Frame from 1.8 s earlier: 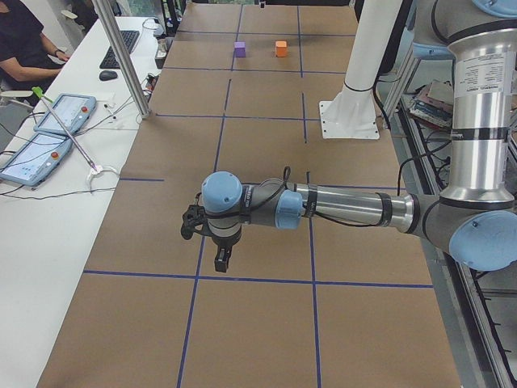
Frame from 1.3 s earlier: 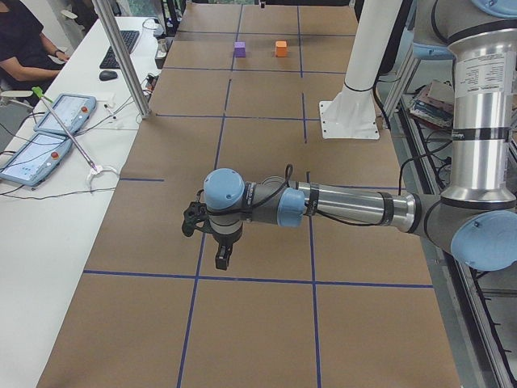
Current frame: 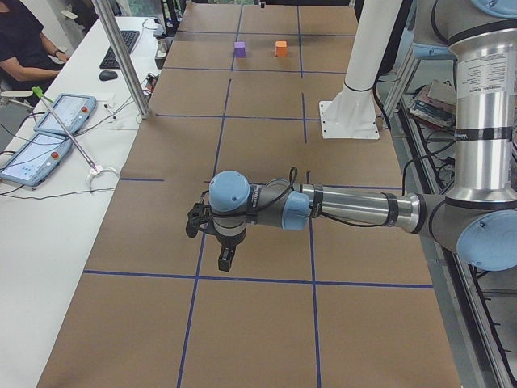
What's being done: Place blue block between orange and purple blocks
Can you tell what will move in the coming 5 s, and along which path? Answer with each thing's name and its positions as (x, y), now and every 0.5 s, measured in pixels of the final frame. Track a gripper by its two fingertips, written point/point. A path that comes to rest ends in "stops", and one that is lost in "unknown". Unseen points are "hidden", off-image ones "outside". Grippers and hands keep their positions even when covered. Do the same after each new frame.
light blue block: hidden hidden hidden (243, 205) (243, 205) (243, 204) (243, 200) (247, 174) (254, 129) (254, 119) (252, 114)
robot's left gripper: (227, 265)/(235, 237) (227, 265)/(235, 237) (229, 261)/(236, 234) (230, 235)/(234, 211) (234, 211)/(236, 191) (241, 208)/(244, 191) (245, 210)/(247, 193) (241, 182)/(243, 172) (256, 131)/(257, 123) (257, 119)/(258, 113) (255, 116)/(256, 110)
robot's right gripper: (264, 10)/(263, 4) (264, 10)/(263, 4) (263, 10)/(263, 4) (263, 10)/(262, 4) (263, 10)/(262, 4) (263, 10)/(262, 4) (263, 9)/(262, 4) (262, 10)/(261, 4) (262, 22)/(261, 17) (260, 33)/(261, 29) (258, 44)/(259, 40)

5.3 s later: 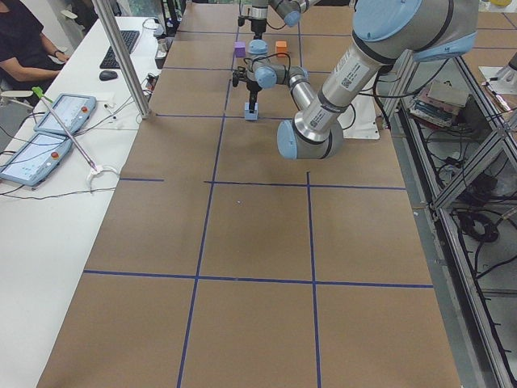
light blue block: (251, 112) (251, 112) (251, 112) (251, 112) (251, 112) (250, 101) (247, 79) (252, 55) (258, 30) (260, 36) (261, 46)
robot's left gripper: (252, 114)/(254, 103) (248, 116)/(250, 101) (251, 129)/(254, 113) (253, 133)/(256, 117) (253, 133)/(256, 117) (253, 134)/(256, 119) (247, 154)/(252, 139) (235, 184)/(245, 166) (233, 209)/(244, 190) stops
robot's right gripper: (256, 58)/(258, 54) (253, 85)/(256, 80) (245, 104)/(250, 96) (243, 111)/(247, 101) (250, 116)/(252, 104) (250, 117)/(252, 108) (246, 88)/(247, 82) (252, 46)/(251, 41) (261, 30)/(260, 26) (259, 44)/(259, 39) (262, 51)/(262, 46)

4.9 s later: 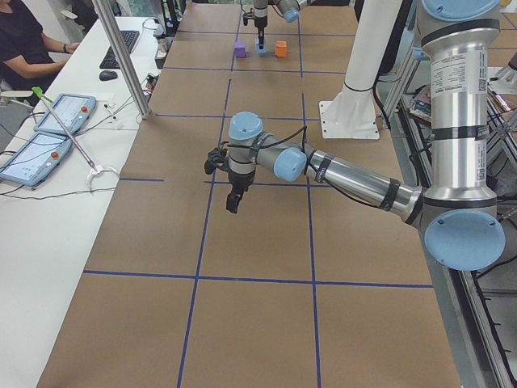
robot's left gripper: (234, 212)/(244, 192) (234, 211)/(244, 191) (234, 210)/(244, 190) (233, 210)/(244, 190) (233, 213)/(244, 192) (226, 236)/(239, 215) (231, 259)/(244, 234) (242, 265)/(252, 238) (240, 264)/(251, 238) (243, 275)/(252, 247) (240, 279)/(249, 251)
robot's right gripper: (262, 50)/(261, 45) (263, 54)/(263, 49) (262, 55)/(261, 48) (259, 47)/(258, 39) (252, 24)/(253, 18) (254, 6)/outside (259, 4)/outside stops

